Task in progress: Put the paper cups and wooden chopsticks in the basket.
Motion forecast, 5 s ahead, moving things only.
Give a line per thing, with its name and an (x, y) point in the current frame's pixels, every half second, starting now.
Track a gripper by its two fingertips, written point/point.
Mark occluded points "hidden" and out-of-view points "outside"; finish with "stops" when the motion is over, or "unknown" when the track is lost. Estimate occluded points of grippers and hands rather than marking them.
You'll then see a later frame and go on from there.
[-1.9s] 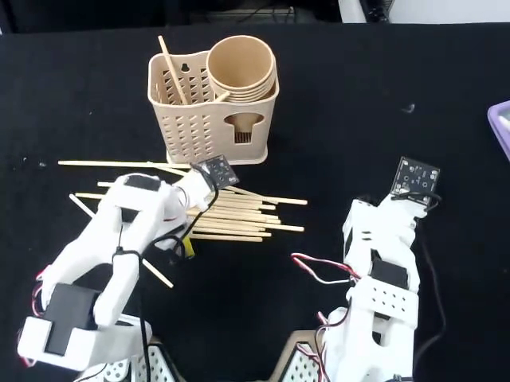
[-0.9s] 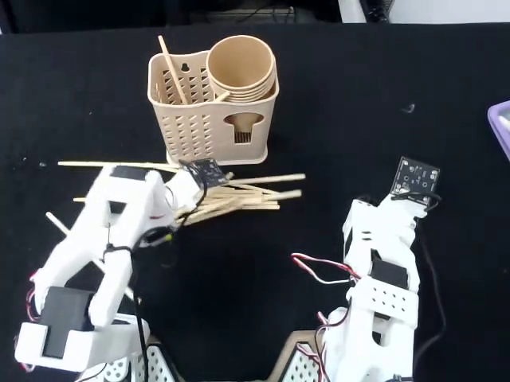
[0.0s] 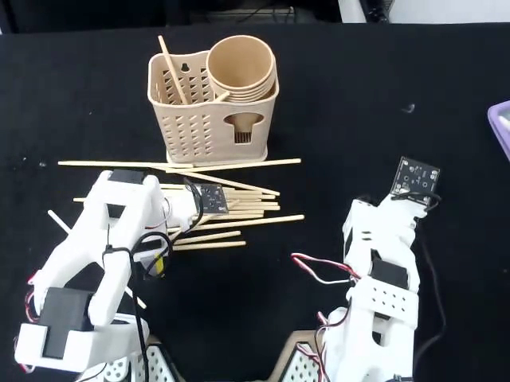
wooden chopstick: (169, 242) (169, 241) (168, 235) (168, 231) (170, 231) (172, 230) (172, 214) (170, 179) (163, 123) (157, 66) (164, 65)
wooden chopstick: (177, 233) (178, 232) (176, 229) (174, 227) (174, 227) (174, 227) (174, 211) (171, 177) (165, 121) (159, 65) (172, 67)
left gripper: (159, 271)/(164, 234) (161, 249)/(163, 231) (161, 243)/(161, 229) (161, 239)/(160, 228) (161, 240)/(160, 228) (161, 241)/(159, 229) (156, 229)/(155, 216) (153, 193)/(150, 182) (154, 126)/(146, 120) (155, 59)/(143, 58) (174, 32)/(153, 35)

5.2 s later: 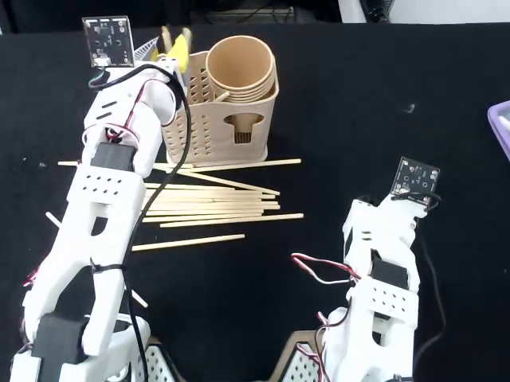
wooden chopstick: (171, 80) (168, 86) stops
wooden chopstick: (183, 83) (190, 89) (194, 93) stops
wooden chopstick: (96, 259) (96, 259) (96, 259) (96, 259) (100, 258) (105, 254) stops
left gripper: (186, 32)/(160, 37) (131, 131)/(110, 139) (107, 212)/(83, 218) (124, 244)/(92, 244) (134, 240)/(99, 244) (141, 232)/(105, 242) (135, 229)/(103, 241) (125, 238)/(103, 240) (143, 262)/(108, 243) (148, 260)/(107, 243) (143, 236)/(104, 242)

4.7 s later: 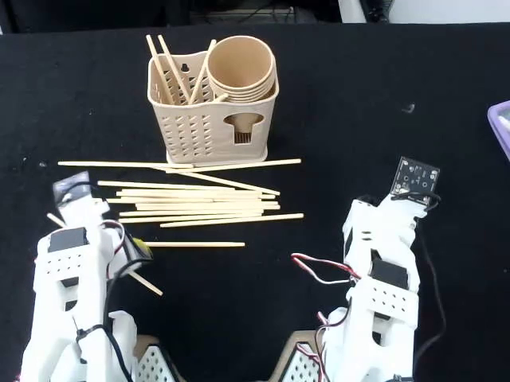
wooden chopstick: (171, 244) (171, 244) (171, 244) (171, 244) (171, 244) (171, 241) (173, 236) (173, 234) (171, 233) (146, 275) (149, 276)
left gripper: (148, 248)/(105, 242) (140, 228)/(104, 242) (114, 253)/(134, 230) (99, 248)/(130, 226) (93, 265)/(127, 244) (95, 267)/(131, 244) (99, 261)/(135, 239) (102, 252)/(139, 232) (111, 248)/(141, 228) (115, 251)/(127, 242) (102, 254)/(114, 243)

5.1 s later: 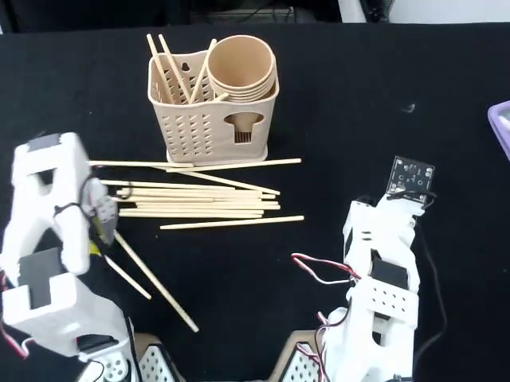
wooden chopstick: (97, 252) (97, 252) (100, 260) (103, 255) (105, 251) (105, 251) (104, 252) (104, 252) (104, 253) (104, 253) (89, 208)
wooden chopstick: (150, 275) (150, 275) (150, 275) (149, 275) (149, 276) (149, 276) (148, 277) (145, 279) (142, 281) (139, 282) (123, 239)
left gripper: (99, 255)/(112, 243) (77, 267)/(102, 250) (88, 279)/(113, 261) (98, 270)/(122, 253) (108, 264)/(131, 246) (112, 262)/(135, 243) (114, 262)/(134, 243) (111, 261)/(127, 246) (108, 261)/(120, 250) (107, 261)/(116, 251) (90, 216)/(100, 208)

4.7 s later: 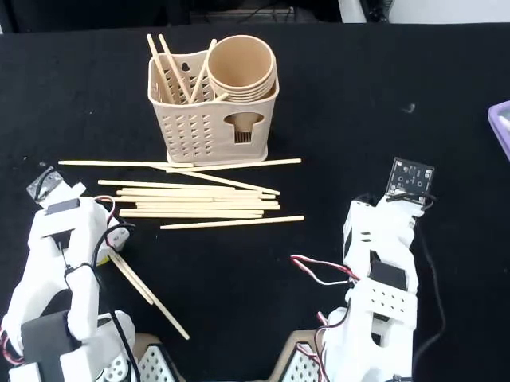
wooden chopstick: (104, 253) (80, 178) (59, 92) (84, 22) (143, 26) (162, 66) (170, 87) stops
wooden chopstick: (139, 283) (113, 210) (93, 121) (110, 44) (152, 42) (167, 72) (174, 86) stops
left gripper: (107, 260)/(116, 251) (79, 187)/(89, 179) (58, 96)/(61, 93) (88, 17)/(76, 21) (147, 10)/(132, 12) (163, 25)/(141, 25) (113, 96)/(93, 102) (94, 201)/(78, 206) (106, 242)/(91, 242) stops
right gripper: (362, 202)/(371, 202) (362, 202)/(371, 202) (362, 202)/(371, 202) (362, 202)/(371, 202) (362, 202)/(371, 202) (362, 202)/(371, 202) (364, 204)/(373, 204) (335, 207)/(346, 204) (273, 222)/(285, 209) (232, 230)/(245, 209) (226, 227)/(238, 205)

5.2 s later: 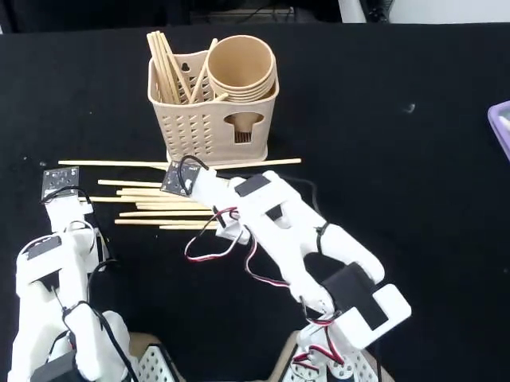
wooden chopstick: (232, 227) (233, 228) (232, 227) (232, 231) (233, 237) (233, 237) (225, 236) (218, 234) (214, 233) stops
wooden chopstick: (186, 222) (186, 222) (186, 222) (188, 223) (206, 230) (206, 230) (205, 225) (205, 221) stops
wooden chopstick: (191, 213) (191, 213) (191, 213) (191, 220) (195, 224) (225, 231) (229, 234) (233, 238) (237, 239) (242, 236) (255, 142)
wooden chopstick: (208, 208) (208, 208) (206, 205) (201, 220) (201, 224) (228, 230) (230, 232) (233, 235) (237, 236) (243, 233) (258, 138)
right gripper: (226, 226)/(239, 204) (230, 228)/(242, 206) (226, 226)/(238, 204) (228, 228)/(233, 218) (234, 238)/(239, 228) (257, 244)/(261, 234) (255, 245)/(260, 236) (253, 247)/(258, 237) (254, 247)/(259, 237) (259, 245)/(265, 236) (258, 158)/(273, 146)

